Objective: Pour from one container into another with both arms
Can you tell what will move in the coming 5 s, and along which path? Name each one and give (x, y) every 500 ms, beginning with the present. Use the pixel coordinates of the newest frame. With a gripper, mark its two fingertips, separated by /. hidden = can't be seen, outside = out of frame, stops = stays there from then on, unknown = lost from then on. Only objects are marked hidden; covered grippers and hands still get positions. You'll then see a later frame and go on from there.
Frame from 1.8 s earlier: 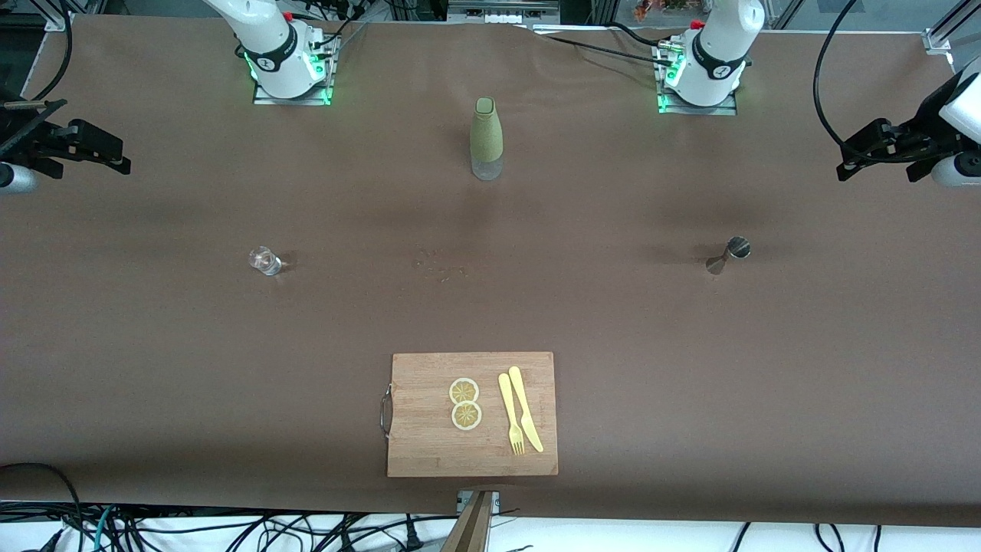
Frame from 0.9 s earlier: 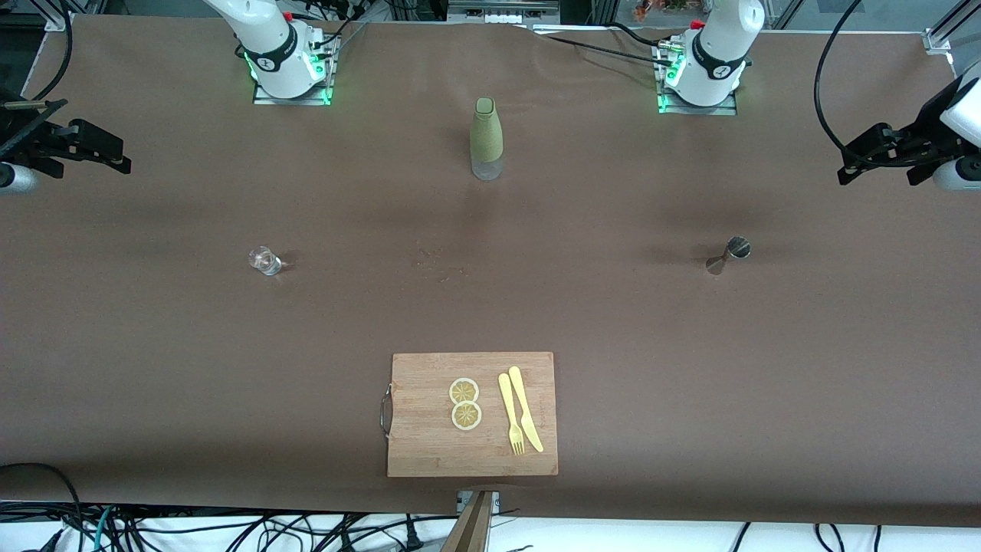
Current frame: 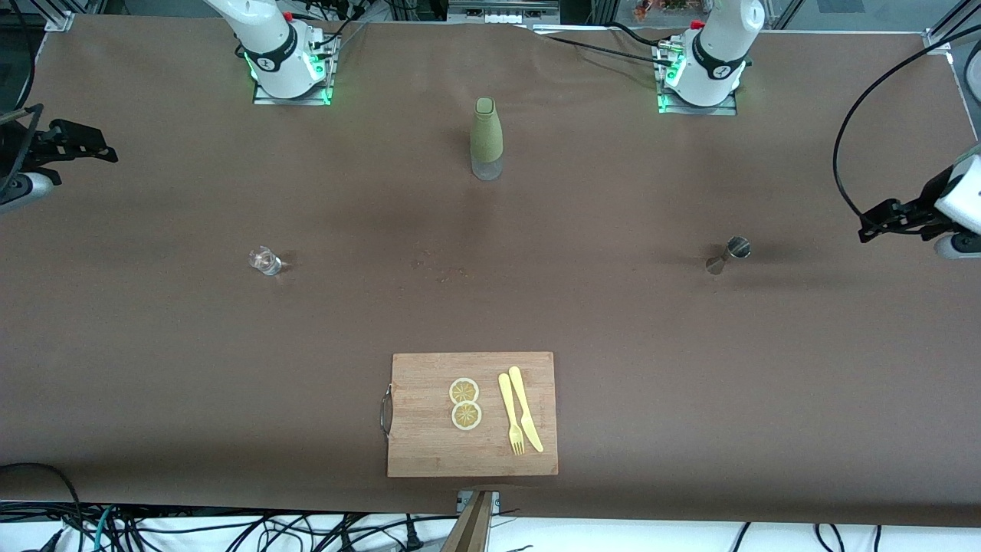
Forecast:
robot's left gripper: (862, 237)/(918, 235) (859, 254)/(911, 260) (846, 257)/(887, 273) (819, 251)/(847, 281) (795, 237)/(809, 275) (757, 230)/(760, 268) (731, 236)/(730, 271) (752, 243)/(755, 279) (738, 244)/(740, 279) (722, 243)/(722, 279) (717, 246)/(717, 275)
robot's right gripper: (59, 178)/(111, 157) (90, 200)/(115, 162) (144, 232)/(147, 188) (203, 268)/(198, 226) (246, 281)/(246, 244) (271, 283)/(271, 246) (279, 279)/(277, 243) (286, 268)/(284, 248) (286, 256)/(286, 251) (297, 254)/(296, 249) (304, 263)/(303, 257)

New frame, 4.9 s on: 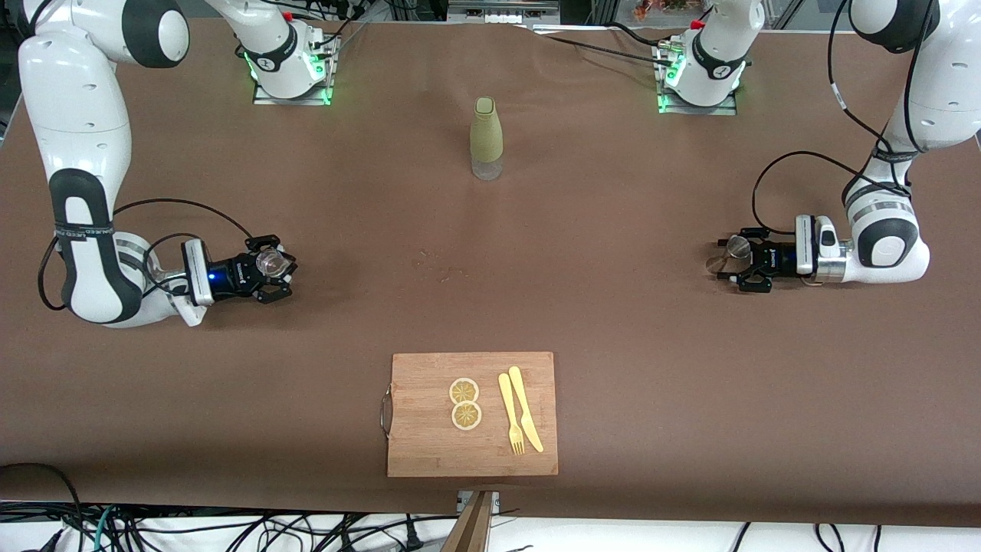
small clear glass cup: (274, 264) (273, 266) (272, 269) (271, 270) (269, 271) (274, 271) (287, 273) (318, 276) (350, 275) (374, 272) (400, 267)
metal jigger: (728, 255) (728, 254) (728, 253) (728, 253) (727, 253) (698, 263) (658, 275) (603, 281) (552, 278) (516, 272) (494, 273)
robot's left gripper: (718, 245)/(718, 276) (715, 248)/(715, 272) (711, 253)/(711, 262) (711, 252)/(711, 261) (711, 252)/(710, 261) (689, 259)/(688, 268) (646, 276)/(646, 286) (581, 281)/(581, 291) (541, 280)/(542, 290) (501, 269)/(504, 279) (489, 277)/(492, 287)
robot's right gripper: (304, 262)/(302, 257) (306, 263)/(305, 257) (302, 265)/(301, 259) (303, 266)/(301, 260) (301, 267)/(299, 260) (298, 266)/(296, 259) (316, 268)/(315, 262) (349, 274)/(347, 268) (380, 275)/(379, 268) (402, 271)/(401, 265) (426, 265)/(424, 259)

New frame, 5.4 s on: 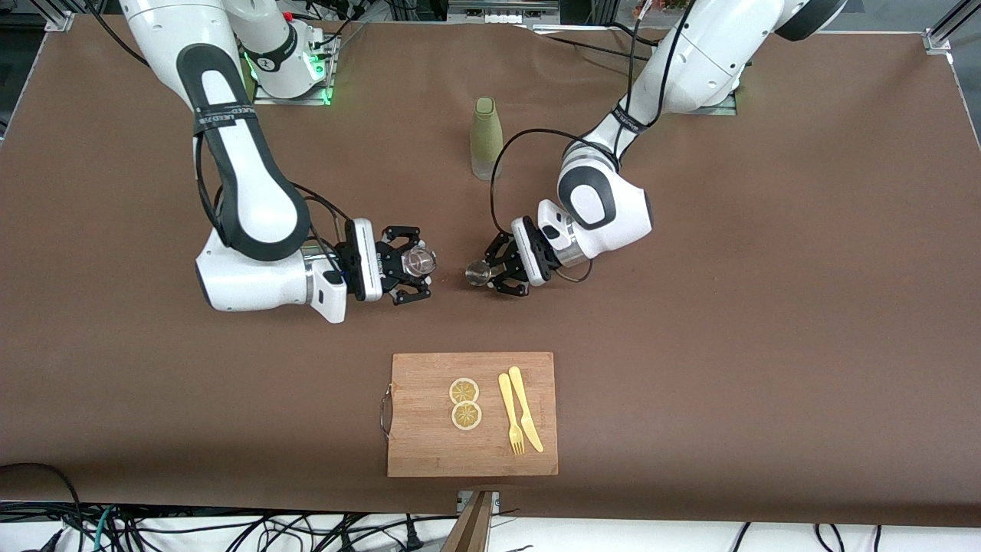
small clear glass cup: (420, 262) (433, 263) (442, 261) (448, 266) (451, 273) (455, 278) (457, 282) (462, 279) (462, 273) (440, 273) (352, 268)
metal jigger: (478, 276) (477, 280) (477, 282) (477, 289) (477, 293) (476, 292) (477, 290) (478, 292) (482, 295) (506, 299) (537, 292)
robot's left gripper: (474, 275)/(477, 285) (475, 279)/(479, 288) (477, 280)/(481, 290) (482, 287)/(486, 297) (481, 288)/(485, 298) (484, 290)/(488, 300) (482, 288)/(486, 297) (484, 289)/(489, 298) (488, 292)/(493, 302) (506, 298)/(509, 307) (527, 295)/(530, 305)
robot's right gripper: (443, 265)/(441, 259) (455, 266)/(454, 260) (462, 266)/(461, 260) (465, 272)/(465, 266) (464, 277)/(464, 271) (468, 288)/(468, 282) (470, 291)/(470, 285) (473, 289)/(473, 283) (478, 281)/(477, 274) (465, 279)/(465, 272) (371, 266)/(369, 259)

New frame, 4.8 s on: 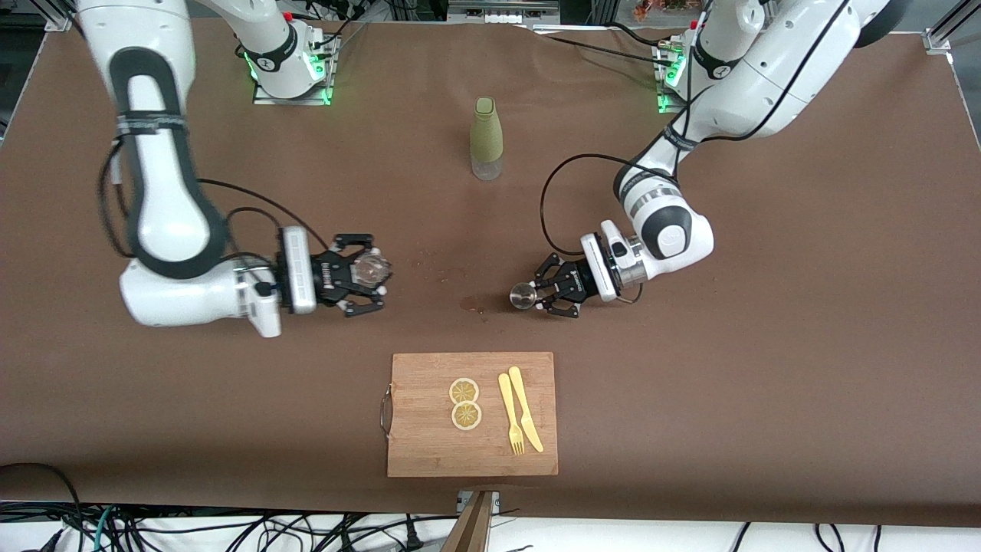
small clear glass cup: (371, 271) (315, 260) (284, 255) (273, 254) (257, 251) (246, 247) (261, 253) (266, 256) stops
metal jigger: (523, 297) (568, 281) (617, 272) (665, 259) (685, 256) (695, 258) stops
robot's left gripper: (519, 298)/(523, 308) (556, 283)/(558, 293) (606, 272)/(606, 282) (654, 257)/(654, 266) (676, 253)/(676, 262) (683, 256)/(683, 265) (684, 257)/(684, 267) (701, 248)/(702, 282) (750, 248)/(751, 286) (792, 242)/(793, 283) (860, 215)/(868, 263)
robot's right gripper: (401, 273)/(399, 266) (352, 259)/(350, 253) (319, 251)/(317, 245) (307, 251)/(305, 245) (288, 246)/(287, 240) (272, 244)/(271, 239) (286, 249)/(285, 244) (291, 255)/(290, 249) (291, 269)/(284, 238) (263, 266)/(254, 230) (199, 258)/(189, 217)

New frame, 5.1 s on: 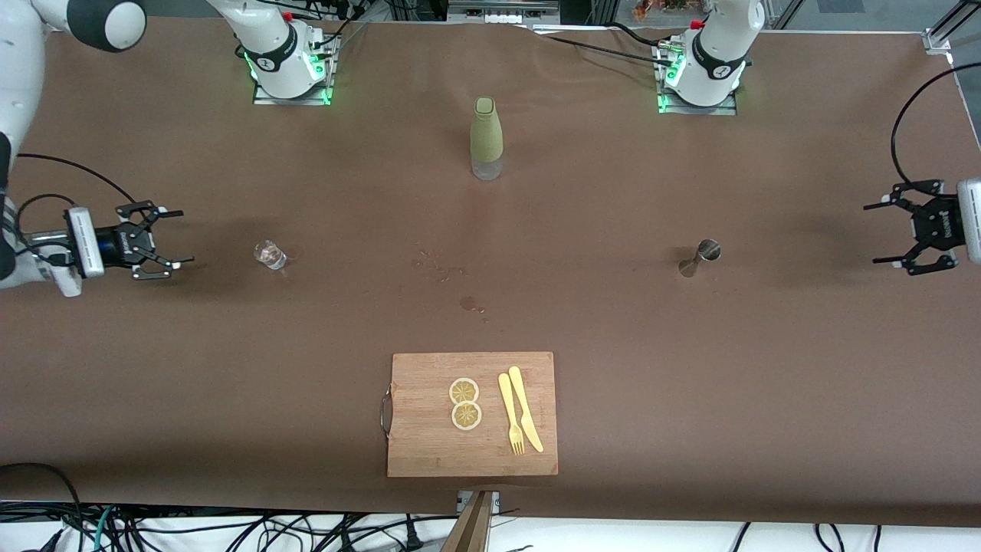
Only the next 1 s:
robot's left gripper: (866, 210)/(875, 259) (876, 169)/(908, 214) (850, 149)/(904, 170)
robot's right gripper: (193, 256)/(183, 214) (138, 231)/(131, 182) (107, 216)/(112, 165)

